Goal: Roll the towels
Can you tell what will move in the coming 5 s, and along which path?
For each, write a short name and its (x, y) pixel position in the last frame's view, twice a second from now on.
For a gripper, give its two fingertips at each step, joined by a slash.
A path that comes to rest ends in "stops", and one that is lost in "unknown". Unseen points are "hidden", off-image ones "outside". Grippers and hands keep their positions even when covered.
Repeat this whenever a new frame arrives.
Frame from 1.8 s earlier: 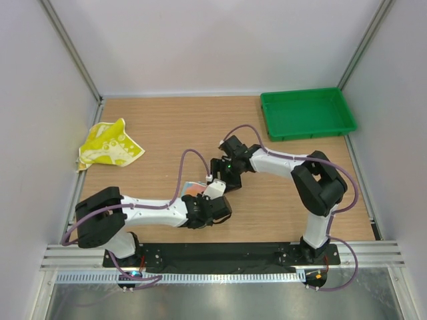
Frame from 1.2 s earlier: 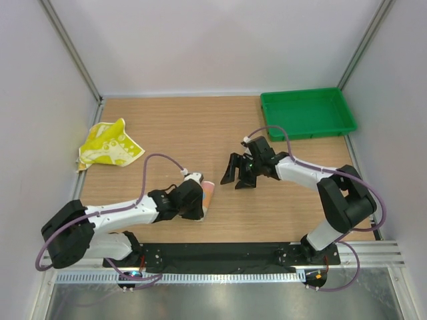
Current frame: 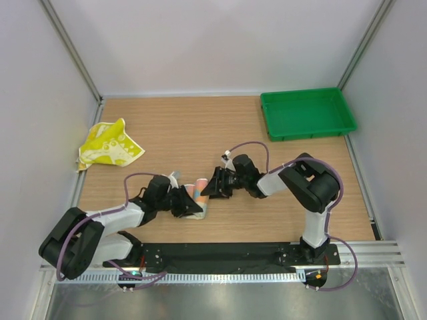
orange and blue towel: (197, 199) (197, 198) (206, 195) (212, 195) hidden hidden (213, 193) (211, 194) (209, 194) (207, 194) (204, 193)
robot's left gripper: (199, 211)/(201, 210) (197, 210)/(200, 209) (200, 208)/(203, 207) (201, 209)/(216, 210) (207, 200)/(222, 208) (216, 204)/(229, 214) (216, 207)/(221, 211) (219, 210)/(219, 210) (215, 210)/(215, 210) (211, 204)/(211, 204) (206, 203)/(206, 202)
robot's right gripper: (202, 194)/(207, 197) (203, 194)/(206, 195) (213, 195)/(217, 195) (223, 196)/(227, 197) (224, 195)/(228, 195) (224, 195)/(228, 195) (224, 195)/(227, 195) (223, 194)/(235, 195) (229, 178)/(244, 181) (230, 185)/(243, 189) (219, 183)/(229, 189)

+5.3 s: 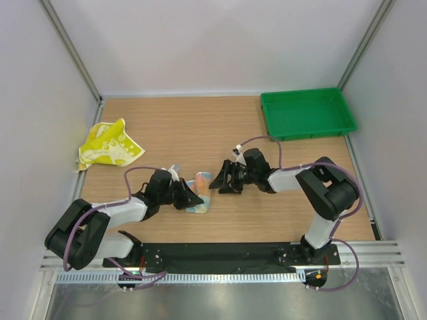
orange and blue towel: (199, 193) (198, 193) (206, 192) (214, 193) (217, 193) hidden (219, 191) stops
robot's left gripper: (201, 202)/(201, 202) (198, 202)/(199, 202) (197, 204)/(200, 202) (206, 205)/(214, 204) (198, 198)/(216, 203) (208, 201)/(224, 212) (210, 203)/(225, 214) (217, 207)/(219, 208) stops
robot's right gripper: (210, 187)/(219, 191) (202, 188)/(207, 191) (207, 189)/(209, 190) (222, 194)/(224, 194) (224, 192)/(226, 193) (225, 193)/(227, 193) (225, 193)/(227, 193) (223, 192)/(227, 193) (217, 182)/(232, 186) (214, 183)/(227, 189) (211, 184)/(224, 190)

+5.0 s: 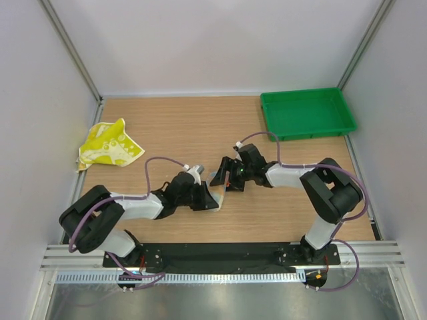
orange and blue towel: (216, 191) (212, 191) (221, 169) (267, 121) (280, 111) (271, 119) (267, 120) stops
green plastic tray: (308, 114) (308, 114) (308, 114) (308, 114) (306, 114) (302, 115) (298, 115) (295, 115) stops
robot's left gripper: (215, 206)/(217, 205) (212, 206)/(219, 206) (196, 191)/(216, 193) (168, 192)/(191, 195) stops
robot's right gripper: (211, 184)/(223, 189) (208, 189)/(211, 190) (217, 169)/(220, 170) (271, 101)/(274, 102) (274, 112)/(277, 114) (266, 120)/(268, 121) (255, 119)/(262, 122) (259, 119)/(274, 121) (263, 115)/(279, 117) (259, 114)/(276, 117) (256, 119)/(267, 120)

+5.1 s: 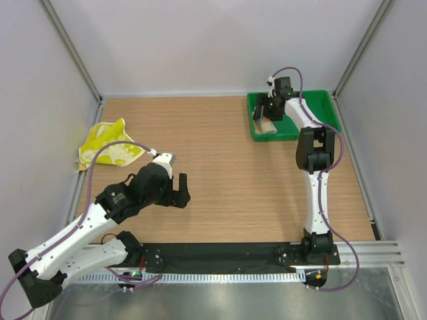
yellow-green patterned towel: (109, 146) (109, 146) (109, 146) (109, 146) (109, 146) (109, 146) (111, 146) (120, 147) (151, 164) (184, 167) (186, 167)
robot's left gripper: (167, 193)/(189, 197) (166, 192)/(189, 196) (153, 163)/(178, 162) (126, 145)/(150, 139) (119, 146)/(140, 138) (130, 152)/(147, 145) (140, 155)/(144, 152) (161, 154)/(161, 154) (209, 176)/(209, 176) (238, 145)/(250, 141) (167, 139)/(184, 133)
robot's right gripper: (253, 119)/(267, 120) (255, 111)/(274, 113) (252, 97)/(273, 101) (217, 146)/(238, 142) (223, 166)/(245, 162) (225, 169)/(247, 165) (227, 172)/(248, 168) (230, 171)/(253, 167) (253, 168)/(278, 166) (263, 173)/(289, 173) (243, 177)/(267, 176)

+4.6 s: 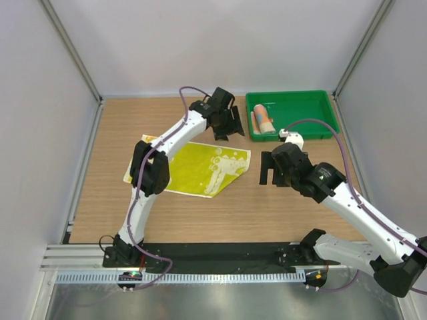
yellow-green patterned towel: (186, 167) (186, 167) (186, 167) (186, 167) (186, 167) (186, 169) (199, 187) (209, 202) (207, 195) (205, 181) (205, 181)
robot's left gripper: (230, 140)/(244, 135) (151, 137)/(167, 131) (136, 138)/(149, 133) (140, 141)/(152, 137) (148, 138)/(149, 138) (148, 144)/(148, 144) (145, 153)/(145, 153) (145, 188)/(145, 188) (149, 169)/(149, 169) (138, 154)/(154, 149) (125, 178)/(147, 167)
robot's right gripper: (262, 176)/(287, 176) (238, 169)/(261, 169) (238, 150)/(256, 150) (243, 152)/(259, 152) (243, 153)/(244, 153) (242, 150)/(243, 150) (258, 160)/(258, 160) (272, 174)/(272, 174) (258, 157)/(259, 157) (254, 143)/(275, 143) (272, 147)/(296, 152)

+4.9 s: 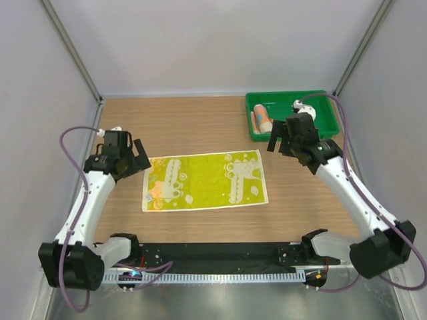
yellow-green patterned towel: (205, 181) (205, 181) (205, 181) (205, 181) (206, 181) (206, 180) (206, 180) (206, 180) (206, 180) (209, 186) (210, 191)
robot's left gripper: (124, 175)/(147, 165) (136, 206)/(151, 190) (140, 208)/(147, 200) (140, 213)/(147, 206) (144, 207)/(144, 207) (144, 206)/(144, 206) (143, 205)/(144, 205) (143, 205)/(144, 205) (145, 198)/(145, 198) (147, 199)/(147, 199) (144, 203)/(144, 203)
robot's right gripper: (271, 144)/(296, 148) (269, 165)/(292, 169) (267, 166)/(289, 170) (265, 167)/(287, 171) (265, 169)/(286, 174) (265, 196)/(281, 202) (265, 198)/(273, 201) (266, 200)/(267, 201) (268, 199)/(268, 199) (273, 200)/(273, 200) (276, 202)/(276, 202)

